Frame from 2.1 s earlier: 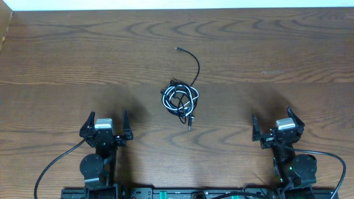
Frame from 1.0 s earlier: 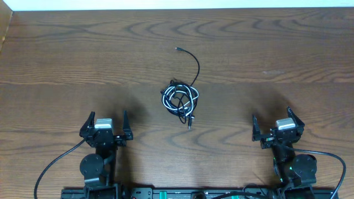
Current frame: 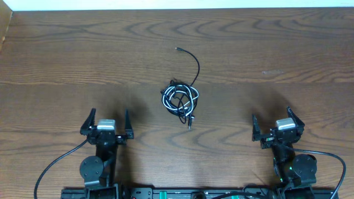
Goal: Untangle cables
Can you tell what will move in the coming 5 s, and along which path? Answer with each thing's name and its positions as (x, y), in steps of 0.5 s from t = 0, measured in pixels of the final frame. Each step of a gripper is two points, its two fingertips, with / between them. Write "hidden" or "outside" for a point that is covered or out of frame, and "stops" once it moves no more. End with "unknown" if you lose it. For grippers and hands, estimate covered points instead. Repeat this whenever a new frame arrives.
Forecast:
robot's left gripper: (97, 109)/(127, 111) (101, 96)/(132, 101) (101, 77)/(131, 81) (101, 69)/(131, 74) (91, 70)/(123, 74) (92, 70)/(123, 73) (98, 68)/(129, 71) (99, 55)/(129, 54) (106, 55)/(132, 52) (117, 50)/(142, 47) (141, 73)/(160, 70)

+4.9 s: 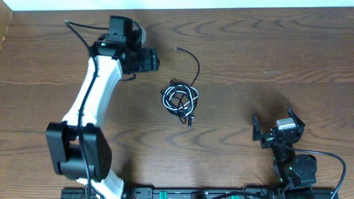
black cable: (181, 96) (181, 96) (181, 96) (181, 96) (182, 95) (184, 93) (185, 91) (176, 86) (168, 81) (173, 79) (175, 77)
white cable: (180, 99) (180, 99) (180, 99) (180, 99) (182, 98) (184, 96) (185, 93) (174, 86) (164, 79) (170, 76) (172, 75)
robot's left gripper: (140, 67)/(159, 65) (147, 74)/(165, 73) (157, 82)/(168, 82) (162, 85)/(170, 86) (170, 90)/(171, 90) (170, 89)/(171, 89) (170, 89)/(171, 89) (164, 70)/(165, 70) (163, 66)/(164, 66) (166, 63)/(167, 63) (166, 63)/(167, 63)
robot's right gripper: (254, 115)/(285, 108) (254, 115)/(285, 108) (254, 115)/(285, 108) (254, 115)/(285, 108) (254, 115)/(285, 108) (254, 115)/(285, 108) (254, 115)/(285, 108) (254, 115)/(285, 108) (253, 114)/(284, 108) (246, 110)/(275, 101) (224, 80)/(246, 65)

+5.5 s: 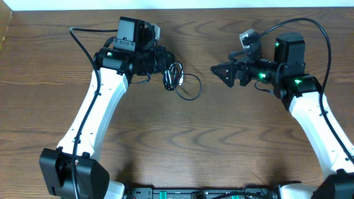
black cable: (176, 76) (178, 76) (178, 76) (188, 72) (205, 72) (217, 76) stops
white cable: (173, 74) (174, 74) (175, 74) (188, 72) (206, 72) (221, 76) stops
robot's left gripper: (169, 61)/(170, 61) (170, 61)/(171, 61) (173, 61)/(174, 61) (182, 59)/(183, 59) (173, 56)/(173, 56) (170, 58)/(170, 57) (170, 58)/(170, 57) (171, 57)/(171, 57) (183, 54)/(184, 54) (200, 63)/(212, 65) (213, 70)/(225, 75)
robot's right gripper: (212, 68)/(227, 58) (206, 71)/(222, 59) (199, 76)/(215, 66) (203, 79)/(207, 78) (244, 84)/(244, 84) (230, 84)/(253, 86) (227, 84)/(252, 86) (227, 83)/(252, 85) (240, 68)/(261, 69) (255, 58)/(278, 61) (253, 62)/(276, 65)

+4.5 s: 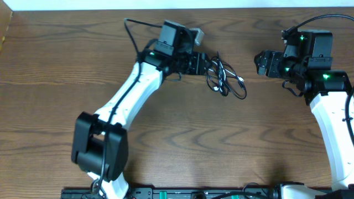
black cable: (218, 76) (218, 76) (220, 75) (221, 71) (208, 63) (206, 76) (206, 93) (205, 93) (193, 92) (193, 91) (198, 90)
white cable: (222, 75) (222, 75) (225, 74) (225, 69) (207, 63) (206, 73) (210, 87) (209, 87) (199, 87) (197, 85) (201, 84)
robot's left gripper: (200, 63)/(212, 65) (213, 70)/(225, 75) (213, 60)/(225, 66) (224, 62)/(224, 62) (209, 53)/(210, 53) (215, 65)/(215, 64) (218, 68)/(219, 67) (218, 68)/(219, 67) (217, 67)/(218, 67) (218, 65)/(219, 64) (221, 58)/(222, 58)
robot's right gripper: (255, 58)/(278, 61) (253, 62)/(276, 65) (252, 62)/(275, 65) (252, 62)/(275, 65) (244, 57)/(264, 59) (219, 65)/(238, 60) (219, 70)/(237, 65) (218, 73)/(236, 68) (211, 78)/(223, 74) (212, 77)/(219, 76) (223, 80)/(228, 80)

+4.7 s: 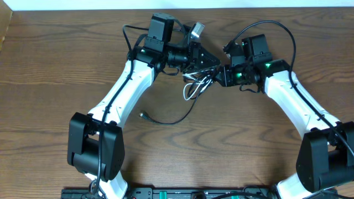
black cable: (194, 90) (200, 90) (207, 90) (200, 91) (190, 93) (192, 85) (183, 91) (177, 97) (174, 97) (172, 98) (171, 98)
white cable: (197, 85) (203, 84) (209, 83) (201, 85) (188, 88) (194, 76) (186, 80) (179, 87) (176, 89) (173, 92) (172, 93)
robot's left gripper: (219, 62)/(219, 62) (222, 58)/(222, 58) (223, 63)/(223, 63) (223, 66)/(223, 66) (223, 66)/(223, 66) (202, 45)/(203, 45) (189, 65)/(189, 64) (193, 69)/(204, 66) (167, 64)/(184, 63) (173, 83)/(183, 82) (172, 81)/(182, 79)
robot's right gripper: (214, 77)/(220, 76) (227, 83)/(233, 83) (227, 74)/(240, 68) (214, 78)/(223, 71) (203, 69)/(204, 69) (228, 74)/(228, 74) (230, 83)/(230, 83) (230, 75)/(241, 76) (227, 75)/(240, 76) (223, 73)/(237, 73) (224, 73)/(237, 74)

